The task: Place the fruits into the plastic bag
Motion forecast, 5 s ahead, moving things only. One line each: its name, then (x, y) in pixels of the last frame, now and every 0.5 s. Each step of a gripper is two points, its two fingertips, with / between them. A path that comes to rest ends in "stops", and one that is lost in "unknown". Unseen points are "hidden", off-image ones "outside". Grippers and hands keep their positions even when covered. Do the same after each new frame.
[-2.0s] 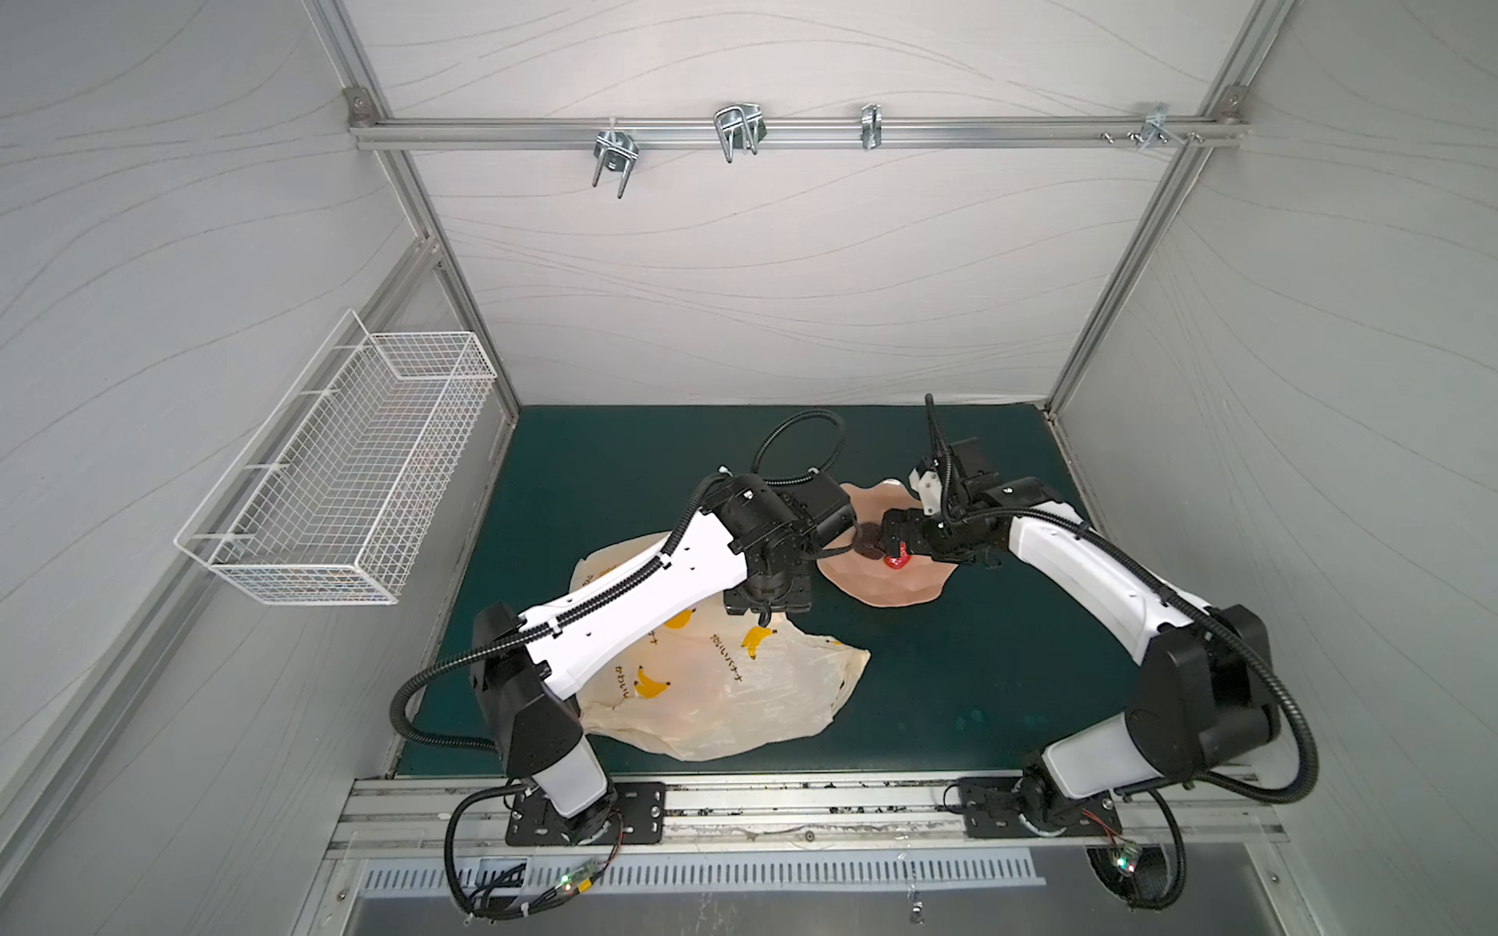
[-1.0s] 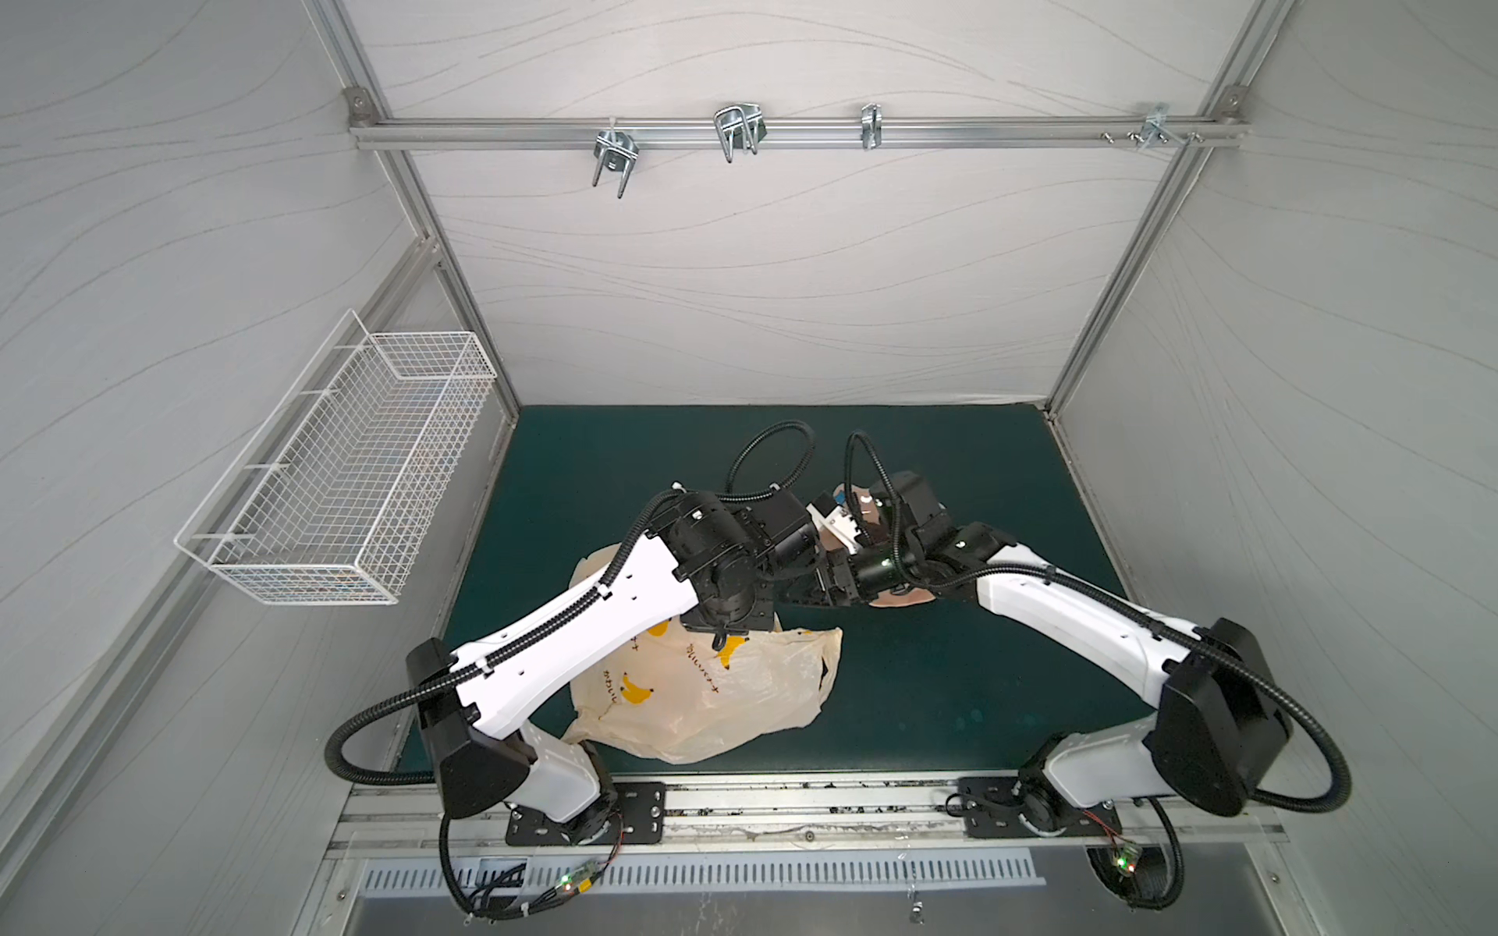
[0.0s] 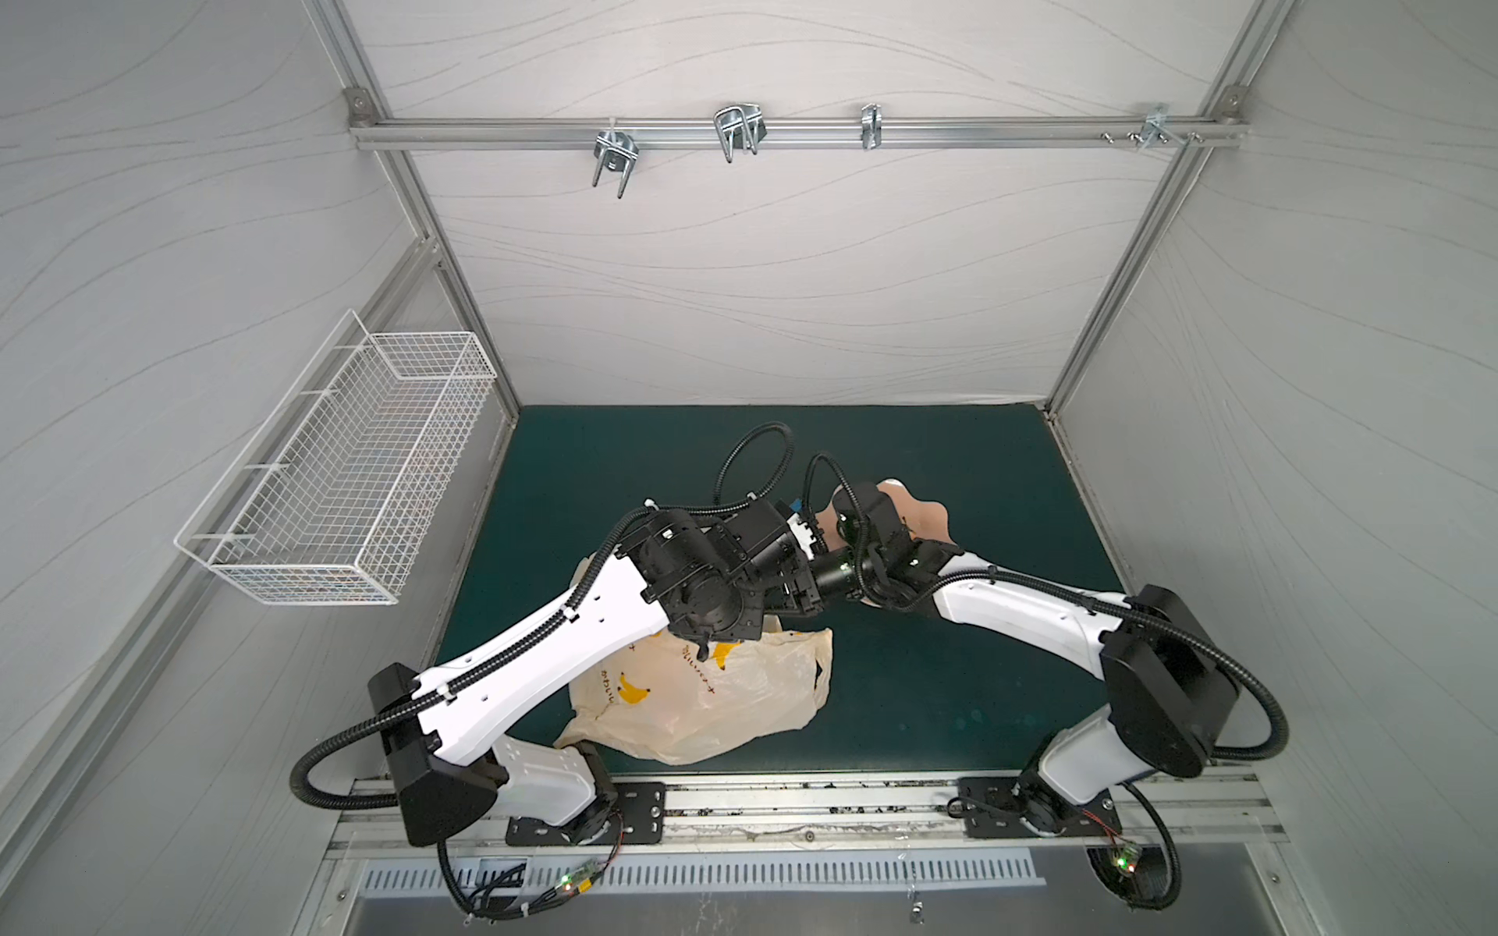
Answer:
cream plastic bag with banana print: (695, 655) (697, 658) (699, 655) (702, 653) (701, 648) (699, 643) (694, 641) (690, 634) (694, 628) stops
left gripper: (742, 636)/(756, 636) (742, 639)/(756, 639) (732, 635)/(750, 632) (729, 630)/(755, 622) (764, 643)/(790, 636) (790, 655)/(810, 651) (777, 655)/(788, 652) (747, 655)/(757, 652) (725, 667)/(735, 663) stops
right gripper: (758, 587)/(763, 611) (753, 585)/(756, 601) (752, 571)/(755, 580) (756, 557)/(758, 564) (757, 557)/(760, 564) (758, 555)/(761, 562) (758, 553)/(761, 560) (765, 539)/(767, 546) (781, 501)/(783, 508) (789, 498)/(800, 513) (813, 500)/(834, 524)

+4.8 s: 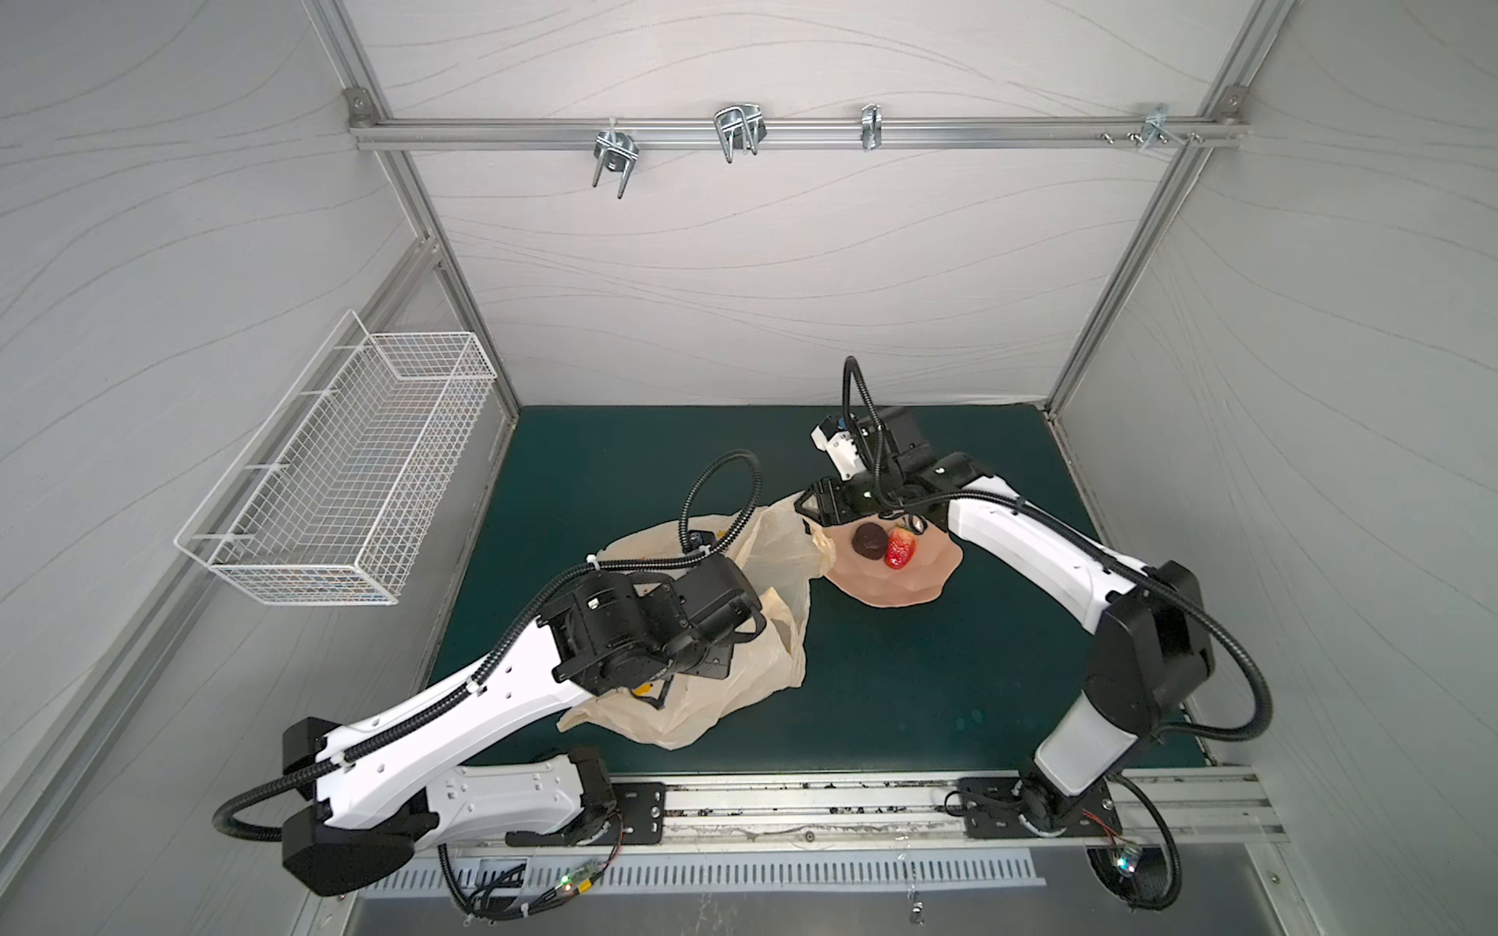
red fruit: (899, 552) (899, 552) (899, 552) (899, 552) (900, 545) (902, 535) (903, 526) (868, 534) (799, 574) (773, 596) (763, 620)
right gripper: (793, 501)/(810, 522) (843, 498)/(871, 526) (887, 509)/(907, 528) (891, 531)/(910, 542) (893, 530)/(910, 541) (895, 523)/(910, 535) (896, 516)/(910, 530) (861, 519)/(873, 542) (796, 562)/(808, 588) (769, 584)/(782, 608) (754, 608)/(764, 632)

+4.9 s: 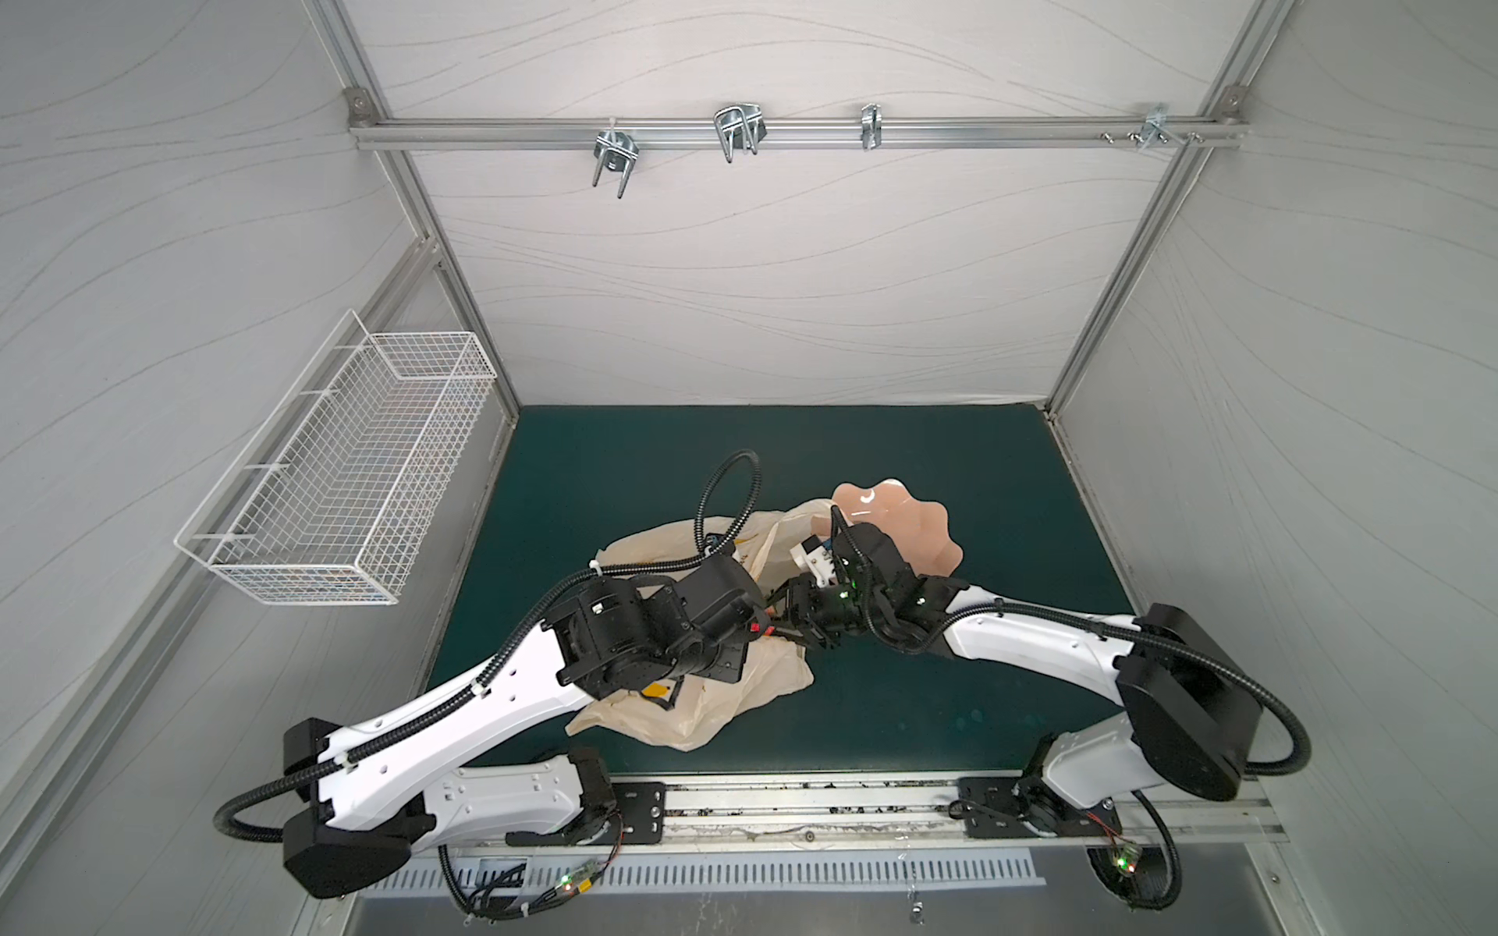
right gripper: (761, 608)/(770, 632) (728, 608)/(737, 632) (709, 611)/(719, 636) (727, 591)/(744, 635) (758, 576)/(794, 610) (807, 552)/(838, 584) (844, 531)/(863, 562) (851, 526)/(867, 555) (850, 524)/(866, 553) (856, 516)/(870, 542) (864, 505)/(875, 529)

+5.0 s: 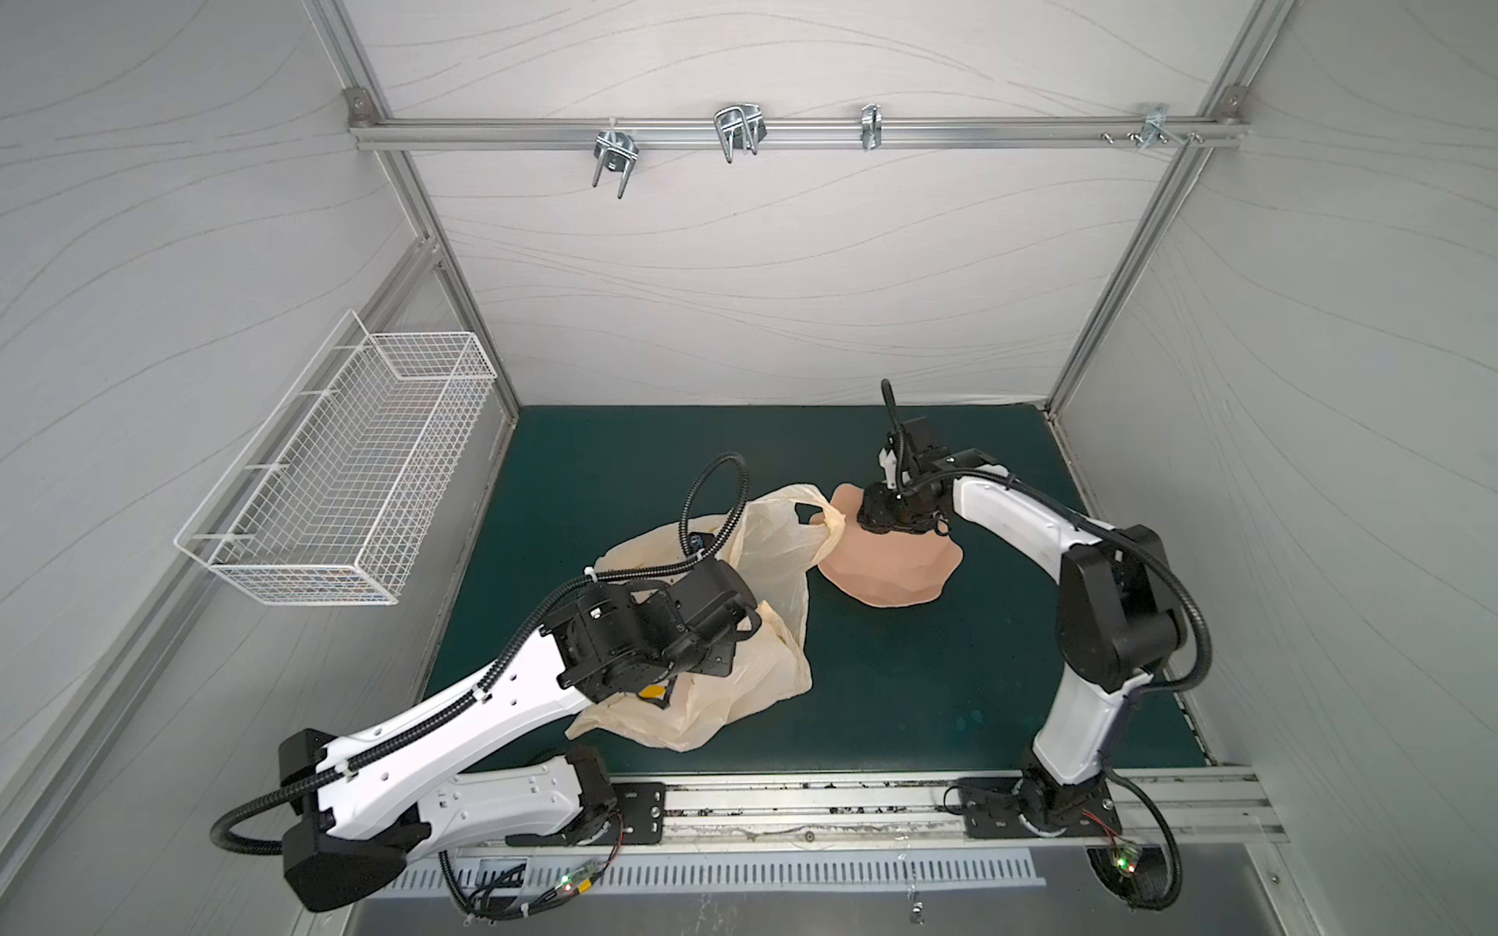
dark purple fruit: (875, 515) (882, 503) (894, 487) (889, 527) (848, 577) (775, 601) hidden hidden hidden hidden hidden
left gripper: (721, 669)/(730, 665) (728, 667)/(737, 662) (733, 667)/(742, 662) (734, 667)/(744, 662) (734, 667)/(743, 662) (726, 669)/(735, 665) (706, 680)/(716, 674) (692, 686)/(703, 677) (691, 685)/(706, 666) (711, 672)/(731, 634) (756, 669)/(784, 623)
right gripper: (864, 505)/(875, 529) (878, 489)/(887, 517) (882, 473)/(896, 503) (882, 513)/(893, 545) (841, 563)/(853, 597) (756, 588)/(764, 619) (713, 602)/(726, 632) (721, 603)/(749, 632) (747, 596)/(786, 623) (801, 576)/(842, 601) (831, 552)/(871, 576)

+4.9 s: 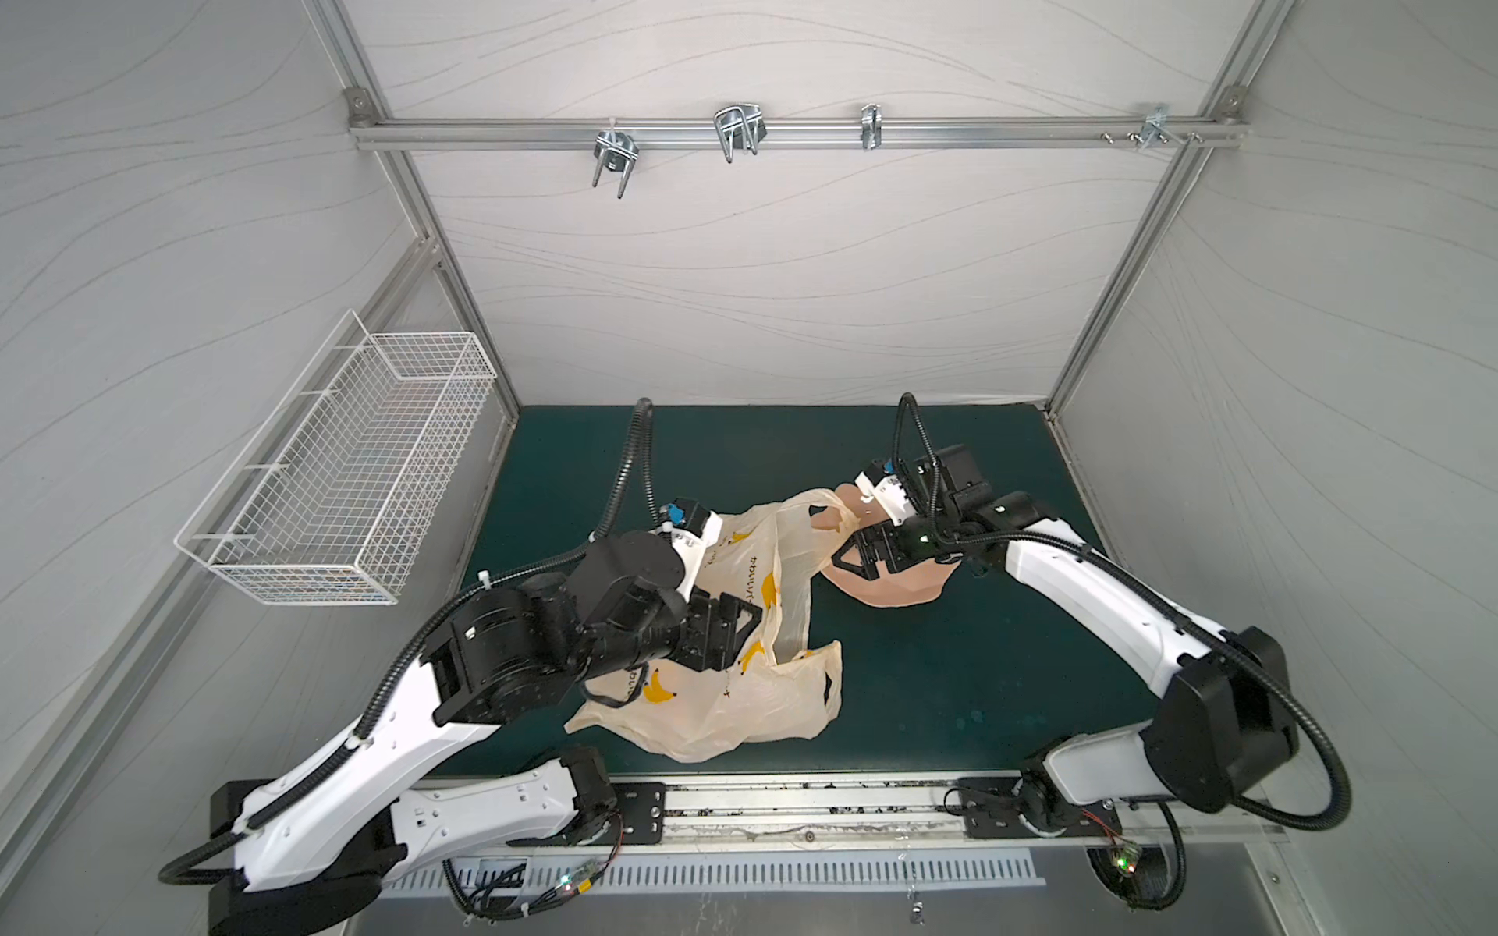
cream plastic bag with banana print: (714, 632) (714, 634) (714, 634) (714, 634) (710, 632) (707, 630) (707, 629) (707, 625) (726, 585) (759, 523) (791, 461)
left gripper: (735, 660)/(763, 611) (819, 697)/(849, 660) (829, 705)/(856, 671) (829, 710)/(851, 679) (819, 702)/(833, 687) (806, 696)/(815, 686) (800, 697)/(809, 687) (787, 685)/(796, 675) (764, 617)/(773, 609) (738, 519)/(746, 511) (712, 421)/(719, 414)
right gripper: (831, 557)/(873, 580) (830, 537)/(863, 563) (825, 535)/(858, 559) (820, 540)/(855, 559) (815, 533)/(845, 552) (822, 518)/(850, 541) (826, 515)/(846, 534) (831, 506)/(840, 517) (851, 461)/(855, 468) (879, 394)/(884, 401) (908, 328)/(913, 335)

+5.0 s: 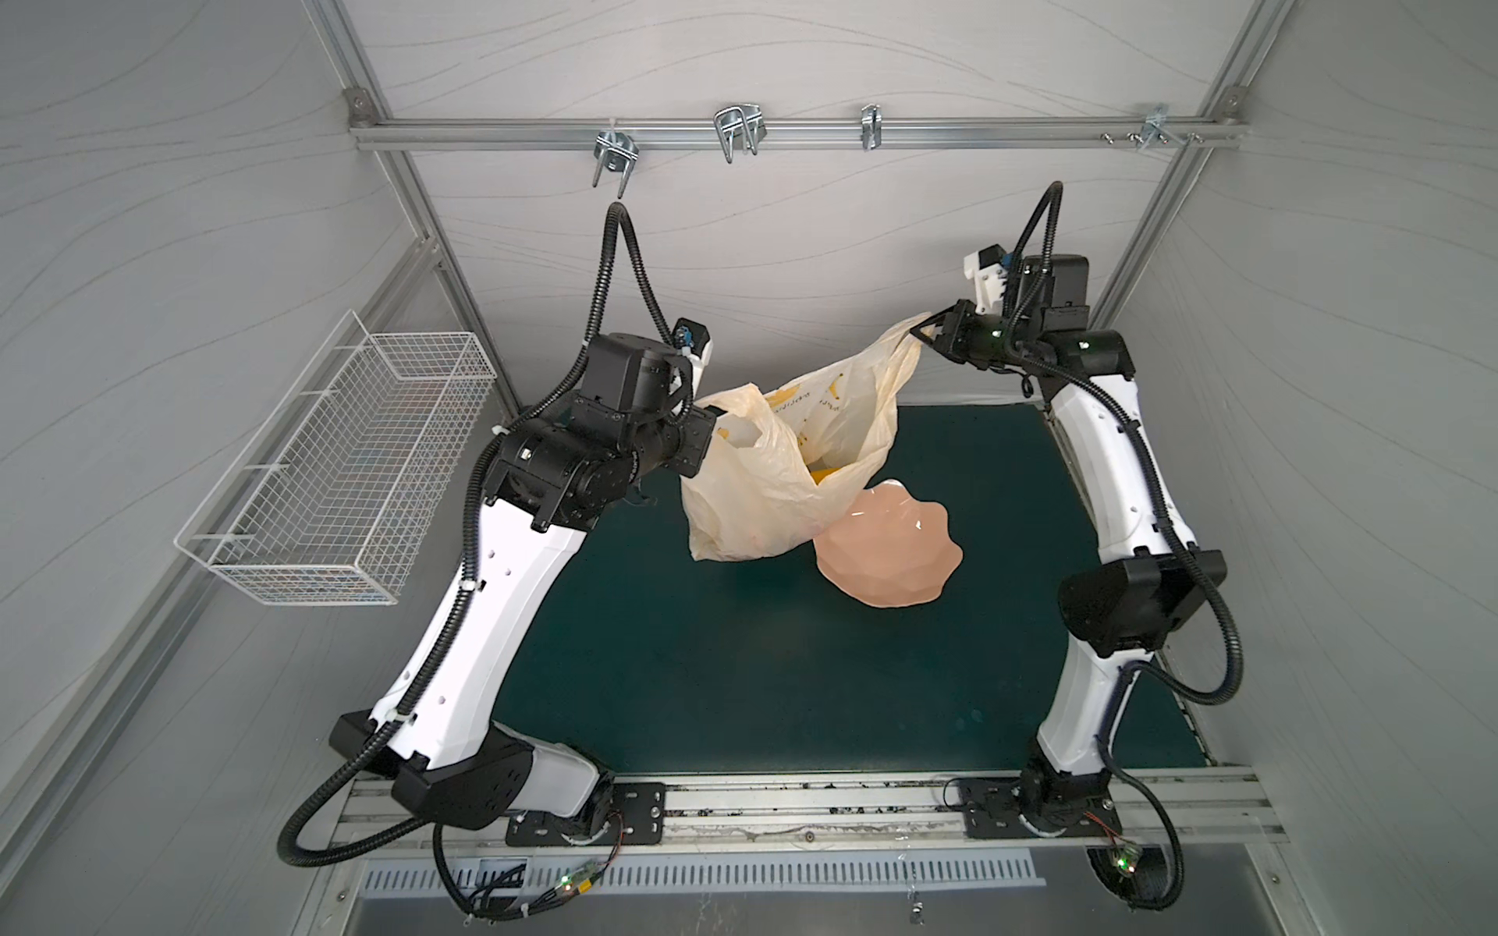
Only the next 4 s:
cream plastic bag with banana print: (791, 461) (812, 457) (819, 469) (824, 480) (826, 482) (826, 484) (826, 484) stops
left gripper: (712, 421)/(719, 414) (727, 426)/(735, 411) (723, 454)/(733, 419) (712, 482)/(726, 428) (672, 517)/(674, 468) (637, 557)/(636, 518) (625, 576)/(620, 544) (646, 570)/(637, 539) (654, 566)/(647, 536)
right gripper: (908, 328)/(913, 335) (928, 328)/(939, 341) (931, 341)/(957, 369) (943, 351)/(978, 391) (988, 377)/(1023, 407) (994, 482)/(1002, 511) (983, 547)/(977, 574) (956, 541)/(951, 566) (947, 530)/(941, 555)

